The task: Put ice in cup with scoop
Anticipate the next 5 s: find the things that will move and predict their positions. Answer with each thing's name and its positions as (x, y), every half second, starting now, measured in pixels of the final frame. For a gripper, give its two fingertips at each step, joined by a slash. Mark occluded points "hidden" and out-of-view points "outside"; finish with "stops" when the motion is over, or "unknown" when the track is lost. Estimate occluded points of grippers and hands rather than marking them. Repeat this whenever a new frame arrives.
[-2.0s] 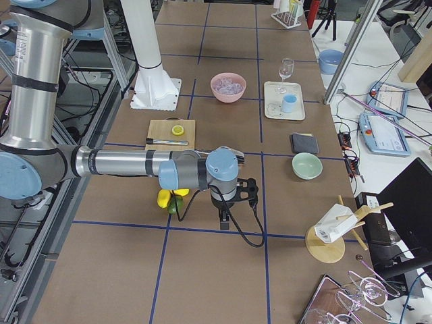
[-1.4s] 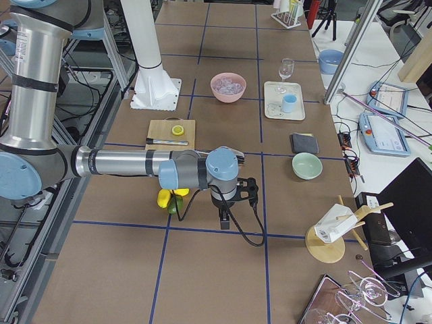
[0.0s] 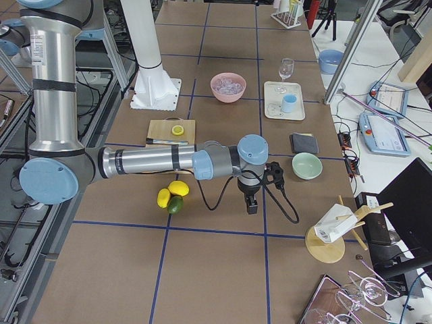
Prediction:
robot's left gripper: (265, 2)/(257, 7) (260, 29)/(249, 32) (247, 59)/(234, 60) (236, 77)/(222, 77) (237, 81)/(223, 81) stops
robot's right gripper: (245, 188)/(250, 210) (247, 175)/(254, 194) (247, 166)/(253, 185) (246, 160)/(252, 179) (245, 153)/(250, 171) (240, 145)/(244, 163) (227, 132)/(228, 148) (212, 135)/(210, 150) (206, 146)/(203, 158) (205, 147)/(203, 157) (204, 150)/(203, 156)

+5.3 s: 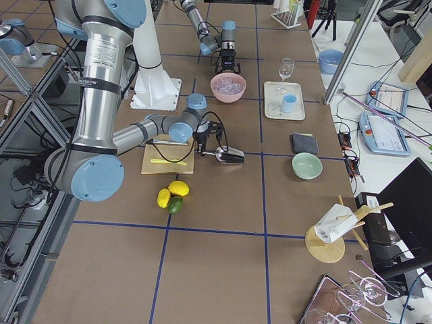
metal ice scoop: (226, 155) (228, 152) (231, 144) (231, 133) (229, 118) (227, 99) (224, 89) (221, 81) (219, 82) stops
robot's right gripper: (204, 151)/(203, 155) (206, 150)/(205, 153) (209, 148)/(209, 151) (214, 142)/(217, 144) (213, 135)/(216, 137) (212, 110)/(215, 112) (210, 88)/(214, 89) (208, 81)/(211, 82) stops

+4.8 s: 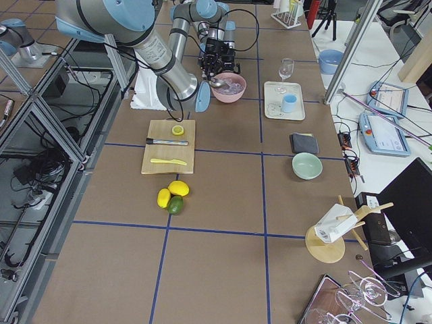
metal ice scoop: (217, 82) (219, 84) (221, 85) (224, 85) (227, 86) (227, 86) (227, 86) (236, 85) (246, 83) (260, 87) (278, 96)
robot's right gripper: (205, 80)/(208, 81) (208, 84)/(211, 85) (211, 87)/(214, 87) (214, 91)/(217, 91) (215, 94)/(218, 95) (215, 99)/(218, 99) (214, 100)/(217, 101) (217, 97)/(220, 98) (226, 93)/(229, 95) (248, 94)/(251, 95) (266, 103)/(270, 104)

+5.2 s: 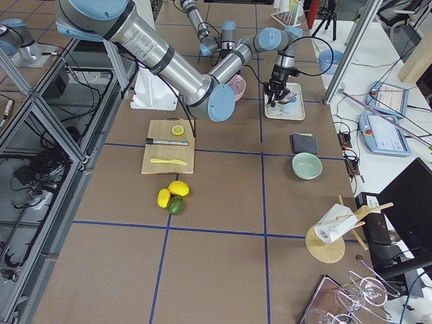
metal ice scoop: (284, 99) (282, 96) (280, 94) (278, 93) (277, 92) (278, 92) (280, 90) (275, 94) (259, 111) (244, 127) (236, 139)
robot's right gripper: (268, 106)/(272, 107) (267, 103)/(271, 105) (266, 96)/(270, 97) (265, 94)/(269, 96) (266, 94)/(269, 96) (266, 93)/(269, 95) (266, 91)/(269, 93) (260, 89)/(262, 91) (233, 105)/(234, 107) (216, 127)/(217, 130) (210, 143)/(209, 146)

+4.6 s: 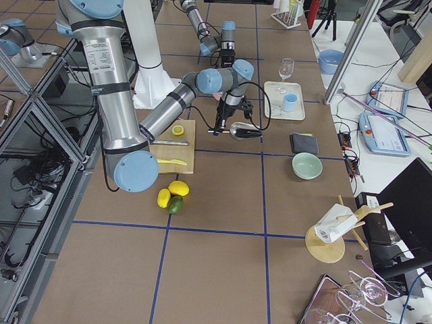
metal ice scoop: (240, 131) (234, 142) (228, 152) (227, 155) stops
robot's left gripper: (235, 83)/(221, 83) (235, 83)/(221, 83) (235, 83)/(221, 83) (235, 83)/(221, 83) (235, 83)/(221, 83) (235, 83)/(221, 83) (235, 83)/(221, 83) (235, 82)/(221, 82) (236, 82)/(221, 82) (241, 79)/(227, 79) (255, 66)/(241, 70)
robot's right gripper: (215, 132)/(215, 135) (208, 145)/(208, 148) (204, 152)/(204, 155) (203, 154)/(202, 157) (203, 156)/(203, 159) (203, 154)/(202, 158) (210, 141)/(207, 154) (228, 138)/(228, 153) (238, 166)/(242, 185) (221, 201)/(223, 225) (217, 205)/(216, 229)

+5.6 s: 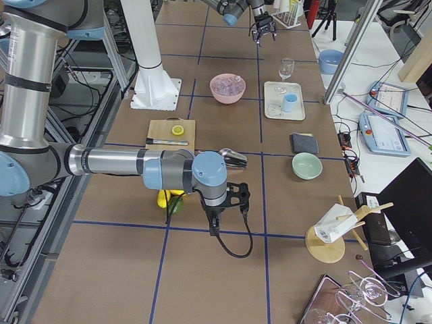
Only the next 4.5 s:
robot's left gripper: (274, 43)/(261, 48) (281, 9)/(270, 16) outside outside outside outside outside outside outside outside

